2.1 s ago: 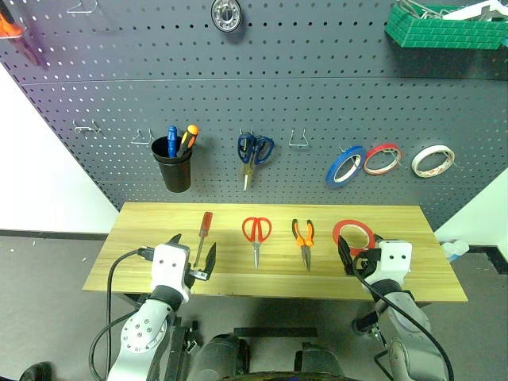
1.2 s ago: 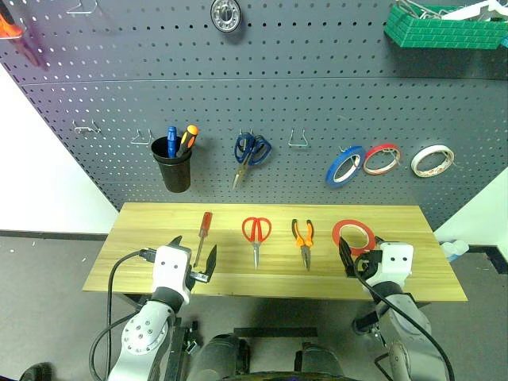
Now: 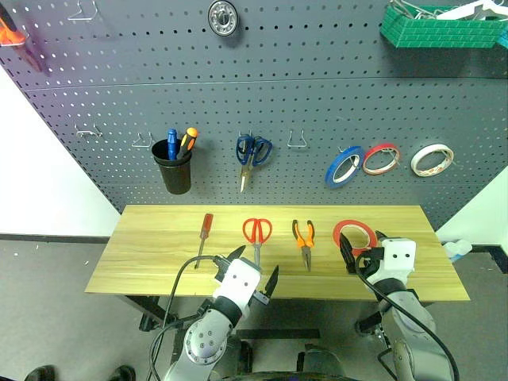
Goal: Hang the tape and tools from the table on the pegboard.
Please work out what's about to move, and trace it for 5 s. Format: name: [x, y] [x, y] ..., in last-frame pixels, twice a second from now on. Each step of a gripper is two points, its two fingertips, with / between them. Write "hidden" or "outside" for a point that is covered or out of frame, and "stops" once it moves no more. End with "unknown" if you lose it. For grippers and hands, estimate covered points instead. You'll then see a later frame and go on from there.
large red tape roll: [355, 237] [354, 237] [354, 237] [354, 237] [354, 237] [350, 237] [348, 236] [347, 236] [346, 235] [343, 234] [342, 232]
orange and black pliers: [304, 242] [304, 242] [304, 242] [304, 242] [304, 242] [301, 242] [299, 242] [298, 241] [297, 241] stops
red-handled scissors: [257, 240] [257, 240] [257, 240] [257, 240] [257, 240] [254, 239] [252, 240] [251, 240] [250, 240] stops
left gripper: [245, 245]/[278, 265] [254, 267]/[285, 287] [254, 267]/[285, 286] [250, 264]/[282, 283] [243, 259]/[275, 276] [181, 217]/[214, 227] [187, 227]/[212, 240] [196, 240]/[215, 261] [197, 234]/[216, 259] [200, 225]/[220, 250] [206, 220]/[227, 245]
right gripper: [341, 233]/[376, 231] [338, 233]/[374, 230] [338, 232]/[374, 230] [338, 232]/[374, 231] [339, 233]/[374, 231] [334, 232]/[370, 230] [334, 232]/[370, 230] [333, 231]/[369, 229] [328, 232]/[360, 226] [319, 232]/[346, 221] [316, 239]/[341, 224]

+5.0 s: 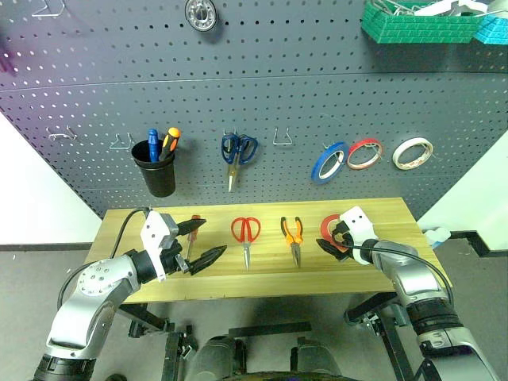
large red tape roll: [342, 232] [345, 226] [346, 218] [348, 217] [349, 216] [346, 220] [352, 217] [373, 205] [396, 178] [403, 161] [380, 150]
orange and black pliers: [294, 239] [295, 234] [296, 226] [297, 225] [298, 224] [298, 224] [298, 225] [296, 227] [293, 233] [288, 234] [287, 233]
red-handled scissors: [246, 239] [247, 233] [246, 226] [247, 225] [247, 224] [247, 224] [248, 224] [246, 227] [244, 234] [240, 236] [239, 236]
left gripper: [206, 220]/[227, 245] [201, 228]/[222, 253] [194, 234]/[216, 260] [190, 238]/[212, 264] [191, 237]/[214, 263] [196, 236]/[218, 266] [194, 233]/[214, 265] [201, 222]/[220, 254] [202, 212]/[219, 242] [207, 209]/[223, 239] [204, 209]/[221, 238]
right gripper: [316, 239]/[341, 224] [318, 239]/[343, 223] [324, 236]/[348, 221] [321, 235]/[342, 218] [321, 231]/[338, 214] [330, 234]/[336, 226] [336, 227]/[342, 223] [353, 213]/[359, 212] [371, 184]/[378, 184] [376, 167]/[383, 167] [356, 159]/[363, 158]

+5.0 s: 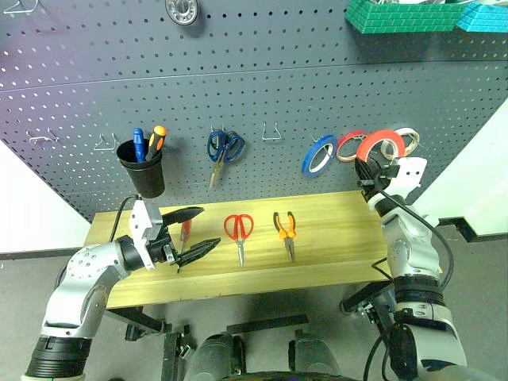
large red tape roll: [380, 150] [371, 153] [362, 155] [362, 155] [361, 153] [367, 149] [373, 140] [375, 136] [378, 133] [381, 133] [383, 135]
orange and black pliers: [287, 233] [287, 233] [289, 235] [289, 235] [289, 234] [290, 231] [289, 226] [290, 222] [290, 220] [285, 218] [286, 213]
red-handled scissors: [239, 236] [240, 236] [241, 236] [242, 237] [242, 236] [242, 233] [240, 226] [240, 223] stops
left gripper: [204, 209]/[221, 238] [198, 212]/[217, 242] [199, 213]/[217, 242] [186, 218]/[203, 246] [168, 227]/[185, 254] [163, 239]/[182, 266] [167, 232]/[186, 261] [167, 231]/[187, 259] [166, 231]/[187, 260] [167, 229]/[187, 258] [167, 225]/[186, 254]
right gripper: [356, 159]/[363, 158] [349, 159]/[356, 158] [338, 167]/[367, 165] [316, 189]/[345, 183] [287, 212]/[314, 204] [282, 218]/[305, 213] [283, 226]/[306, 221] [280, 222]/[302, 217] [280, 220]/[297, 216] [279, 220]/[290, 217] [280, 215]/[291, 212]

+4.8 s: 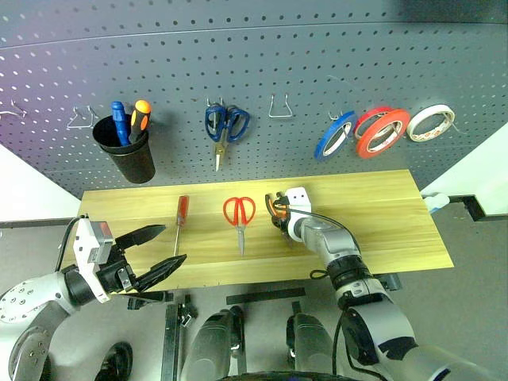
large red tape roll: [383, 133] [383, 137] [374, 144] [365, 152] [362, 152] [361, 152] [363, 152] [367, 148] [372, 142] [378, 136] [383, 132]
orange and black pliers: [280, 217] [294, 207] [296, 178] [294, 146] [284, 108] [287, 88] [284, 83] [284, 77] [287, 80] [289, 85] [289, 91]
red-handled scissors: [240, 221] [240, 222] [240, 227] [240, 232] [239, 232] [239, 233] [239, 233] [239, 230] [239, 226] [239, 222] [240, 219]
left gripper: [167, 226]/[187, 255] [167, 224]/[184, 253] [165, 210]/[183, 238] [163, 194]/[182, 219] [166, 195]/[185, 221] [168, 204]/[188, 230] [169, 209]/[189, 236] [172, 216]/[191, 243] [171, 220]/[191, 247] [170, 223]/[190, 250] [169, 225]/[189, 253]
right gripper: [275, 220]/[286, 217] [287, 208]/[298, 206] [287, 181]/[300, 179] [283, 150]/[297, 148] [271, 114]/[286, 113] [274, 90]/[290, 93] [271, 84]/[287, 87] [271, 78]/[287, 81] [273, 82]/[289, 84] [274, 88]/[292, 90] [273, 94]/[295, 93]

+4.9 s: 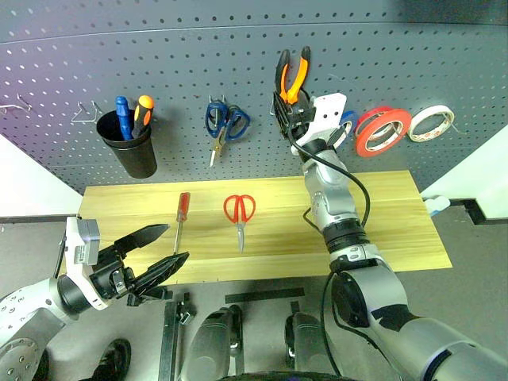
large red tape roll: [383, 133] [382, 132] [381, 132] [381, 132] [377, 137] [367, 146] [363, 154] [364, 155] [367, 151] [373, 144] [378, 138]
orange and black pliers: [291, 89] [281, 100] [277, 102] [276, 104] [276, 109] [274, 120] [275, 128] [275, 129] [278, 125] [280, 116] [281, 109]
red-handled scissors: [240, 219] [239, 219] [239, 219] [239, 219] [238, 222] [239, 229] [240, 234] [240, 234] [241, 232] [242, 227] [241, 222]
left gripper: [169, 225]/[189, 253] [169, 225]/[189, 252] [171, 219]/[191, 246] [175, 211]/[194, 238] [180, 203]/[199, 229] [185, 198]/[203, 222] [192, 205]/[213, 218] [206, 225]/[229, 232] [218, 236]/[241, 242] [225, 238]/[249, 244] [228, 234]/[251, 239]
right gripper: [275, 92]/[294, 93] [265, 103]/[299, 94] [265, 86]/[304, 74] [269, 63]/[311, 50] [283, 64]/[324, 49] [306, 126]/[335, 106] [320, 201]/[335, 173] [317, 227]/[326, 194] [313, 234]/[321, 197] [326, 243]/[331, 204] [326, 243]/[337, 207]

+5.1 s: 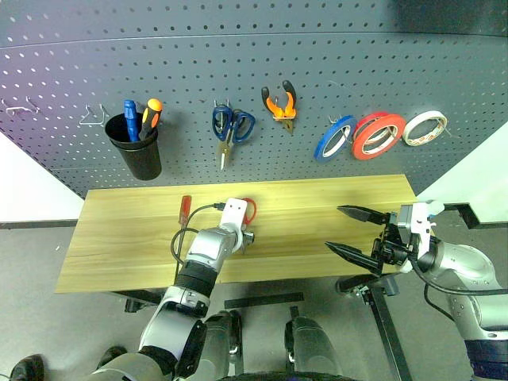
large red tape roll: [379, 137] [377, 134] [376, 133] [377, 133] [378, 133] [381, 133] [379, 133] [376, 138] [374, 142] [365, 145] [361, 149]
orange and black pliers: [281, 108] [278, 106] [278, 105] [278, 105] [278, 105] [280, 105] [278, 106] [279, 111] [279, 116] [274, 120] [272, 126]
red-handled scissors: [241, 221] [239, 221] [240, 219] [245, 217] [241, 212] [233, 205] [239, 220] [247, 207] [255, 195] [259, 202] [239, 200]
left gripper: [229, 233]/[252, 237] [229, 230]/[251, 235] [233, 228]/[248, 232] [239, 229]/[244, 230] [235, 224]/[240, 226] [228, 217]/[232, 219] [231, 230]/[236, 233] [238, 217]/[242, 220] [245, 205]/[249, 208] [247, 211]/[251, 215] [225, 211]/[230, 215]
right gripper: [325, 243]/[337, 207] [323, 238]/[337, 204] [324, 235]/[340, 200] [336, 246]/[353, 213] [341, 258]/[361, 227] [342, 253]/[362, 224] [340, 244]/[359, 215] [339, 235]/[358, 206] [338, 225]/[357, 198] [341, 228]/[359, 201] [340, 234]/[356, 204]

